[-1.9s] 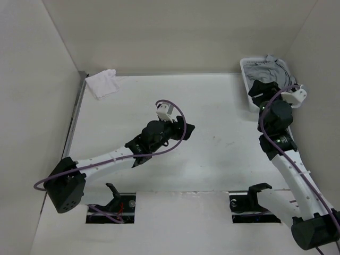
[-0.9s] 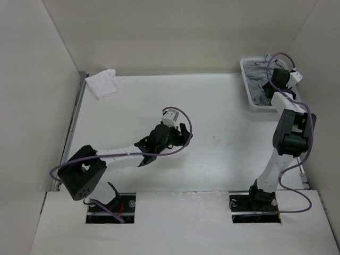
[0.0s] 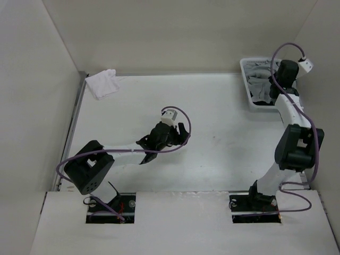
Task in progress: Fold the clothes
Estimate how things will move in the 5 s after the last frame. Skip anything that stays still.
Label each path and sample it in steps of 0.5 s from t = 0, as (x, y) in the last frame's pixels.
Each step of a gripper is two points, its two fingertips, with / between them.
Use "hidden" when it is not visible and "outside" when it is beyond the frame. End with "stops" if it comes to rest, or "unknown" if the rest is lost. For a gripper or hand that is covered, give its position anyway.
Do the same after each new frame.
gray tank top: (267, 80) (245, 76) (268, 66) (283, 63) (274, 83) (270, 92) (270, 92) (270, 92) (274, 63) (241, 68) (187, 125)
crumpled white garment: hidden (244, 105) hidden hidden (276, 105) (277, 106) (277, 106) (277, 106) (277, 105) (276, 109) (276, 109)
robot's left gripper: (178, 132)/(190, 134) (166, 124)/(177, 123) (164, 124)/(173, 122) (168, 125)/(178, 123) (171, 130)/(180, 128) (174, 132)/(182, 129) (175, 132)/(183, 129) (175, 131)/(184, 129) (175, 131)/(183, 129) (167, 124)/(175, 121) (146, 111)/(153, 107)
robot's right gripper: (278, 76)/(278, 76) (258, 34)/(258, 34) (249, 64)/(249, 64) (290, 27)/(290, 27) (260, 82)/(265, 88) (252, 92)/(258, 97) (251, 93)/(257, 98) (253, 93)/(253, 93) (274, 47)/(274, 47) outside (203, 52)/(203, 52)

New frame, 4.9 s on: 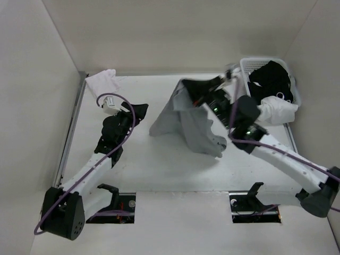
gray tank top: (188, 122) (184, 137) (182, 147) (182, 147) (182, 147) (187, 134) (192, 119) (187, 110) (179, 114) (176, 119) (173, 114)
robot's left gripper: (140, 110)/(147, 105) (138, 125)/(145, 120) (173, 135)/(186, 139) (153, 137)/(158, 137) (169, 109)/(183, 109) (184, 123)/(189, 124) (184, 126)/(186, 126) (164, 84)/(166, 84) (139, 86)/(141, 86) (143, 65)/(145, 65) (138, 66)/(145, 64)
robot's right gripper: (181, 82)/(181, 82) (180, 146)/(180, 146) (207, 152)/(216, 155) (201, 137)/(210, 142) (208, 128)/(216, 133) (207, 130)/(207, 130) (203, 95)/(203, 95) (197, 67)/(197, 67) (214, 77)/(214, 77) (206, 42)/(206, 42) (204, 59)/(208, 60)

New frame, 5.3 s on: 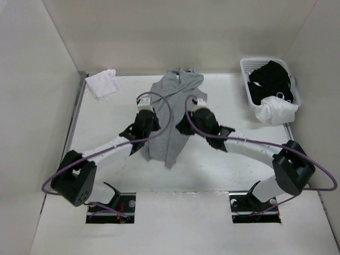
robot's left gripper: (155, 119)/(158, 118) (147, 144)/(152, 144) (143, 149)/(150, 148) (146, 148)/(153, 147) (147, 142)/(155, 141) (148, 140)/(152, 139) (140, 124)/(142, 123) (146, 132)/(152, 130) (145, 137)/(150, 135) (139, 117)/(140, 117) (124, 121)/(127, 118)
robot's right gripper: (177, 125)/(179, 125) (178, 152)/(184, 153) (189, 143)/(189, 143) (214, 135)/(214, 135) (210, 139)/(210, 139) (209, 139)/(209, 139) stops

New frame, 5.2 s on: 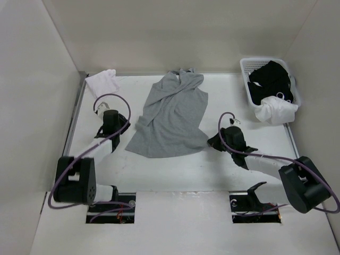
robot's left gripper: (124, 124)/(127, 121) (123, 148)/(128, 145) (126, 147)/(127, 146) (124, 140)/(125, 139) (125, 138)/(126, 137) (130, 138)/(131, 137) (128, 136)/(129, 135) (125, 126)/(126, 125) (125, 126)/(126, 125) (126, 127)/(127, 127) (127, 110)/(128, 110)
robot's right gripper: (208, 140)/(208, 140) (209, 137)/(211, 138) (210, 137)/(214, 139) (209, 146)/(215, 149) (208, 145)/(214, 147) (203, 142)/(209, 143) (203, 142)/(209, 143) (197, 149)/(197, 149) (199, 154)/(202, 155) (198, 167)/(201, 168) (205, 133)/(205, 133)

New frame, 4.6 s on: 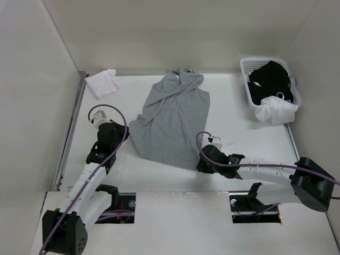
gray tank top: (173, 122) (175, 113) (179, 100) (179, 77) (178, 50) (176, 44) (175, 82) (174, 120) (174, 125) (176, 113) (176, 113)
robot's left gripper: (126, 128)/(127, 127) (125, 105)/(126, 104) (27, 54)/(28, 53) (98, 44)/(100, 43) (102, 24)/(103, 23) (87, 22)/(89, 21) (117, 117)/(118, 116) (118, 136)/(119, 135) (124, 87)/(125, 86) (130, 90)/(135, 86) (128, 131)/(134, 126)
robot's right gripper: (198, 167)/(200, 167) (209, 126)/(209, 126) (320, 40)/(320, 40) (256, 23)/(256, 23) (238, 8)/(238, 8) (260, 19)/(260, 19) (224, 134)/(224, 134) (211, 164)/(211, 164) (221, 99)/(221, 99) (214, 88)/(219, 92) (205, 121)/(206, 122)

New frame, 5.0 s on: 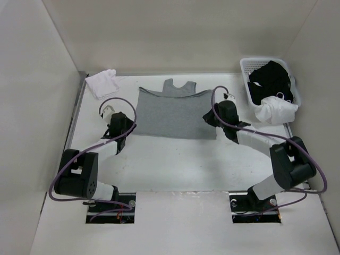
gray tank top: (176, 113) (176, 113) (175, 114) (174, 118) (172, 124) (164, 155) (166, 151) (169, 139) (169, 131) (169, 134) (173, 135)
robot's left gripper: (128, 127)/(133, 122) (131, 133)/(133, 130) (131, 131)/(132, 130) (129, 131)/(130, 130) (116, 113)/(117, 112) (95, 117)/(96, 116) (124, 121)/(125, 119) (124, 104)/(125, 103) (122, 125)/(123, 124) (114, 141)/(117, 137) (139, 134)/(142, 132)
robot's right gripper: (204, 116)/(204, 116) (211, 134)/(217, 137) (213, 134)/(218, 138) (215, 136)/(215, 136) (223, 126)/(223, 126) (238, 131)/(238, 131) (207, 116)/(207, 116) (212, 99)/(212, 99) (212, 127)/(212, 127) (212, 138)/(217, 142) (208, 133)/(208, 133)

